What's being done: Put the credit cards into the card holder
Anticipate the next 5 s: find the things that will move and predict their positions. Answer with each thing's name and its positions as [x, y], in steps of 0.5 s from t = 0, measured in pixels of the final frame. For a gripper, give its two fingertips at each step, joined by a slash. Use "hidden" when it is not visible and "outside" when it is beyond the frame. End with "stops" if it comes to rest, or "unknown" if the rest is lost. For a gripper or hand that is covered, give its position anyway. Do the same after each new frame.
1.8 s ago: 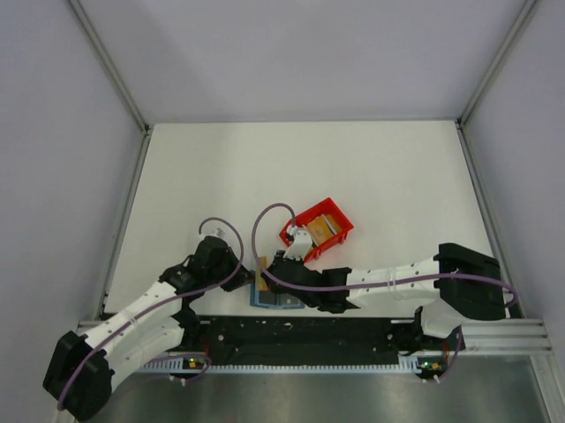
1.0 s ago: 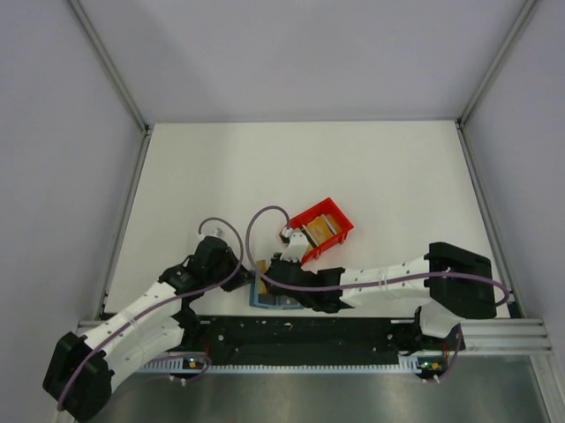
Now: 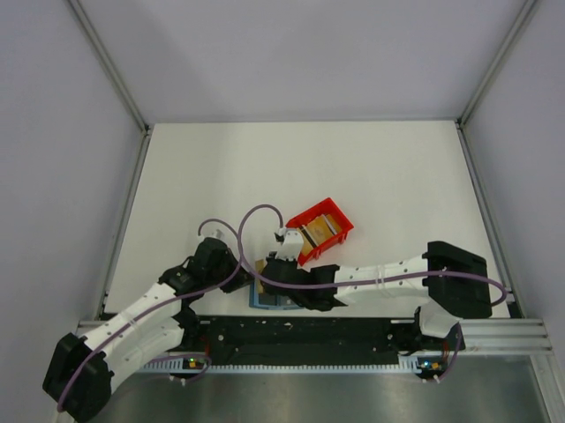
gold credit card: [261, 277] [262, 280] hidden hidden hidden [300, 279] [281, 282] [284, 283] [282, 284] [280, 285] [276, 285]
robot's right gripper: [262, 275]/[262, 275] [261, 278]/[261, 278] [268, 279]/[268, 279] [267, 278]/[267, 278] [285, 278]/[285, 278] [300, 282]/[300, 282] [278, 281]/[278, 281] [287, 281]/[287, 281] [283, 283]/[283, 283] stops

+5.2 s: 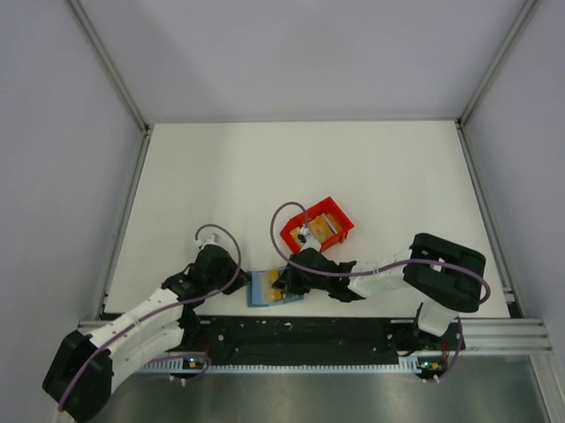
gold credit card: [273, 286] [272, 286] [269, 287] [265, 288] [262, 287] [260, 283] [260, 283] [260, 281] hidden hidden hidden
robot's left gripper: [252, 279]/[252, 279] [252, 279]/[252, 279] [252, 279]/[252, 279] [252, 279]/[252, 279] [249, 279]/[249, 279] [248, 271]/[248, 271] [248, 272]/[248, 272] [255, 267]/[255, 266] [274, 269]/[281, 267] [280, 279]/[287, 276] [279, 283]/[279, 283]
robot's right gripper: [274, 285]/[274, 285] [273, 284]/[284, 285] [266, 286]/[277, 286] [267, 288]/[272, 287] [268, 284]/[278, 282] [291, 276]/[305, 274] [303, 276]/[304, 276] [311, 281]/[311, 281] [310, 280]/[310, 280] [309, 278]/[309, 278] [304, 276]/[304, 276]

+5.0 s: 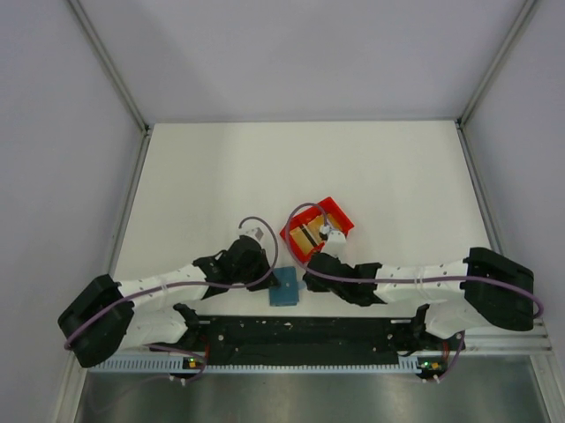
robot's right gripper: [305, 276]/[305, 276] [287, 281]/[291, 280] [297, 272]/[297, 272] [305, 283]/[305, 283] [298, 280]/[298, 280] [293, 281]/[293, 281] [291, 281]/[291, 281] stops

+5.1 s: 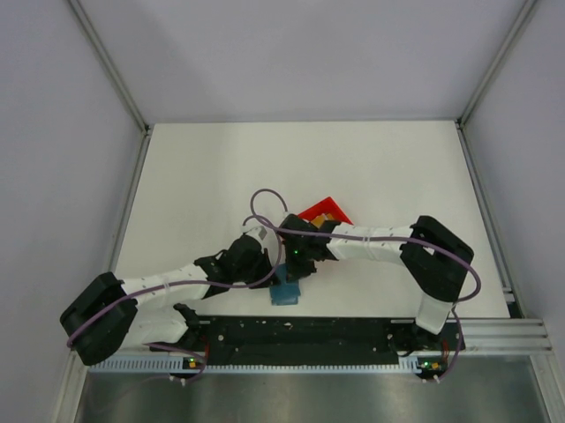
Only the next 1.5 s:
robot's left gripper: [279, 282]/[280, 282] [277, 281]/[279, 281] [246, 256]/[275, 252] [210, 242]/[238, 230]
robot's right gripper: [289, 281]/[289, 281] [288, 279]/[290, 279] [314, 250]/[336, 249] [387, 234]/[415, 247]

